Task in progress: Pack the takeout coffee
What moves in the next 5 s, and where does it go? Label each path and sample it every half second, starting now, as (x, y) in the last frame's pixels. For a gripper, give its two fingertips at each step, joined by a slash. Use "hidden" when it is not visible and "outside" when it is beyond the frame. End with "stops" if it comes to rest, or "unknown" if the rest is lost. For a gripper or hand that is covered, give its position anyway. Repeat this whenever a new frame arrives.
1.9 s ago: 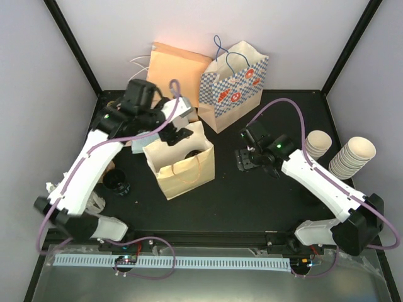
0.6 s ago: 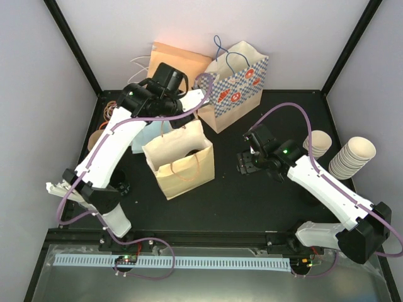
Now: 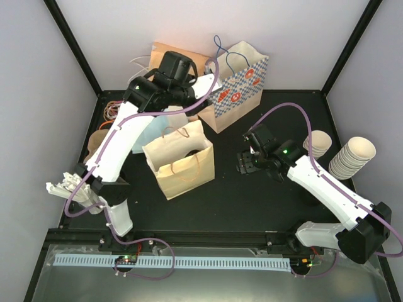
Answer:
cream paper bag with orange handles: (180, 162) (180, 162) (180, 162) (181, 162) (186, 160) (187, 163) (186, 169) (180, 169) (168, 164) (162, 160) (161, 157)
white coffee cup with black lid: (193, 159) (193, 159) (193, 159) hidden (200, 152) (197, 155) (194, 160) (187, 159) (176, 155) (169, 152) (168, 152)
black coffee cup with lid: (246, 162) (245, 162) (244, 163) (244, 163) (252, 161) (253, 160) (239, 160) (222, 160) (210, 159) (207, 156) (214, 153)
robot's left gripper: (204, 91)/(210, 104) (202, 121)/(199, 134) (207, 128)/(201, 139) (208, 136)/(208, 136) (212, 130)/(212, 130) (213, 124)/(213, 124) (209, 133)/(210, 133) (200, 129)/(200, 129) (174, 120)/(193, 128) (153, 108)/(180, 115) (111, 131)/(122, 127)
robot's right gripper: (240, 162)/(260, 157) (240, 162)/(259, 158) (239, 163)/(258, 158) (239, 163)/(258, 158) (244, 161)/(263, 157) (254, 157)/(273, 154) (235, 155)/(251, 153) (219, 158)/(234, 158) (199, 155)/(213, 155) (206, 151)/(221, 150) (214, 151)/(229, 149)

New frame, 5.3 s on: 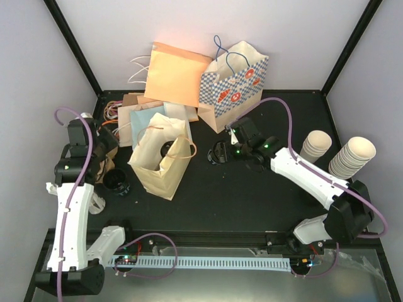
cream paper bag with orange handles: (161, 157) (161, 157) (161, 157) (163, 157) (166, 156) (176, 156) (185, 153) (184, 154) stops
white coffee cup with black lid: (168, 152) (168, 152) (168, 152) (170, 153) (167, 153) (172, 154) (178, 152) stops
black coffee cup with lid: (217, 154) (218, 154) (216, 155) (203, 153) (192, 139) (197, 128) (205, 124) (205, 121) (205, 119) (200, 128) (194, 145)
robot's left gripper: (106, 136)/(107, 136) (110, 149)/(110, 149) (125, 162)/(126, 162) (137, 163)/(137, 163) (148, 170)/(148, 170) (172, 183)/(172, 183) (188, 183)/(188, 183) (151, 150)/(151, 150) (128, 123)/(145, 123) (151, 113)/(166, 121) (161, 122)/(167, 127)
robot's right gripper: (216, 152)/(232, 149) (217, 151)/(233, 149) (216, 152)/(232, 150) (204, 152)/(218, 151) (191, 136)/(206, 135) (192, 129)/(207, 126) (206, 125)/(221, 122) (231, 114)/(249, 111) (215, 113)/(233, 102) (191, 143)/(206, 128) (186, 152)/(200, 137)

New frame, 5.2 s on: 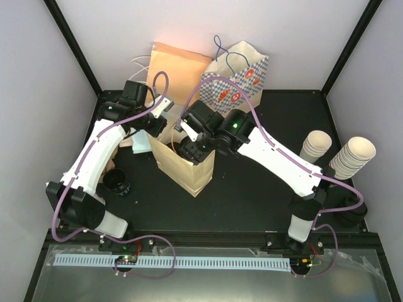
cream paper bag with orange handles: (182, 157) (187, 158) (193, 158) (197, 160) (199, 163) (201, 167) (200, 167) (199, 167) (200, 166) (199, 164) (197, 162)
white coffee cup with black lid: (176, 152) (179, 150) (182, 148) (184, 148) (186, 151) (188, 154) (187, 153) (187, 152) (186, 154) (184, 156) (183, 158)
black coffee cup with lid: (191, 152) (197, 160) (202, 167) (207, 174) (209, 178) (211, 182) hidden hidden (210, 181) (210, 177) (209, 175)
robot's left gripper: (166, 125)/(166, 125) (173, 125)/(173, 125) (175, 127)/(175, 127) (179, 133)/(179, 133) (181, 137)/(181, 137) (185, 141)/(185, 141) (182, 142)/(183, 142) (181, 140)/(181, 140) (183, 142)/(183, 142) (180, 140)/(180, 140) (174, 138)/(184, 144)
robot's right gripper: (187, 154)/(200, 140) (187, 157)/(201, 142) (200, 167)/(214, 152) (204, 174)/(219, 159) (207, 181)/(221, 166) (202, 178)/(216, 164) (199, 178)/(214, 165) (196, 182)/(210, 168) (200, 171)/(215, 159) (205, 178)/(218, 165) (201, 176)/(214, 163)

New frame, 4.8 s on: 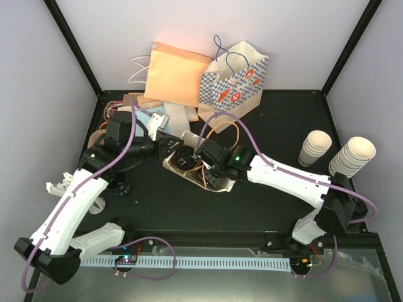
cream paper bag with orange handles: (199, 162) (196, 165) (197, 180) (198, 203) (198, 204) (199, 204) (201, 204) (202, 206) (203, 208) (205, 210) (207, 211)
white coffee cup with black lid: (185, 158) (182, 161) (183, 175) (183, 199) hidden hidden hidden (186, 205) hidden hidden hidden
robot's left gripper: (179, 140)/(183, 142) (148, 125)/(167, 129) (156, 138)/(173, 135) (169, 155)/(184, 151) (174, 154)/(190, 152) (190, 151)/(204, 152) (198, 164)/(209, 165) (202, 169)/(211, 170) (203, 170)/(212, 171) (205, 172)/(213, 173) (206, 173)/(214, 174)
robot's right gripper: (204, 177)/(216, 164) (204, 178)/(216, 163) (207, 193)/(216, 176) (208, 208)/(213, 189) (209, 208)/(213, 190) (211, 205)/(214, 188) (210, 204)/(213, 187) (209, 203)/(212, 185) (211, 205)/(214, 188) (212, 205)/(214, 189) (215, 204)/(215, 188)

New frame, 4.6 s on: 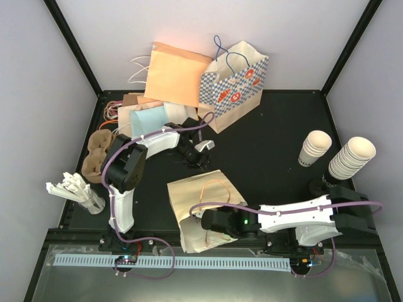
robot's left gripper: (205, 172)/(213, 173) (206, 173)/(214, 173) (197, 156)/(214, 157) (196, 155)/(200, 155) (207, 170)/(207, 170) (208, 177)/(208, 178) (214, 181)/(214, 181) (217, 183)/(217, 183) stops

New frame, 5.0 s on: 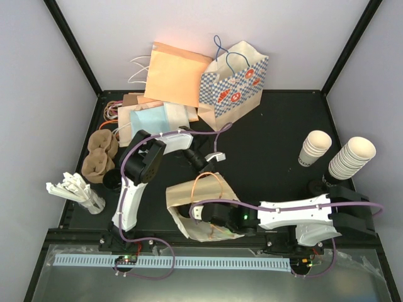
cream paper bag with orange handles: (203, 208) (202, 206) (201, 207) (203, 206) (206, 204) (209, 198) (212, 187) (215, 175) stops
white coffee cup with black lid: (185, 207) (184, 205) (183, 205) (184, 203) (189, 198) (193, 194) (196, 190) (199, 186) (199, 183) stops
black coffee cup with lid: hidden hidden hidden hidden hidden hidden hidden (224, 187) (222, 184) (222, 182) (222, 179)
robot's left gripper: (217, 185)/(217, 185) (217, 185)/(217, 185) (218, 186)/(218, 186) (219, 187)/(219, 187) (221, 180)/(224, 182) (213, 136)/(227, 139) (193, 113)/(210, 117) (192, 120)/(209, 123) (185, 120)/(203, 124) (171, 126)/(191, 132) (176, 142)/(192, 147)
robot's right gripper: (211, 206)/(209, 189) (209, 206)/(208, 189) (207, 206)/(206, 189) (206, 207)/(205, 190) (211, 206)/(211, 188) (217, 205)/(217, 186) (215, 193)/(218, 174) (215, 191)/(219, 166) (210, 184)/(216, 158) (211, 174)/(219, 146) (221, 162)/(231, 135)

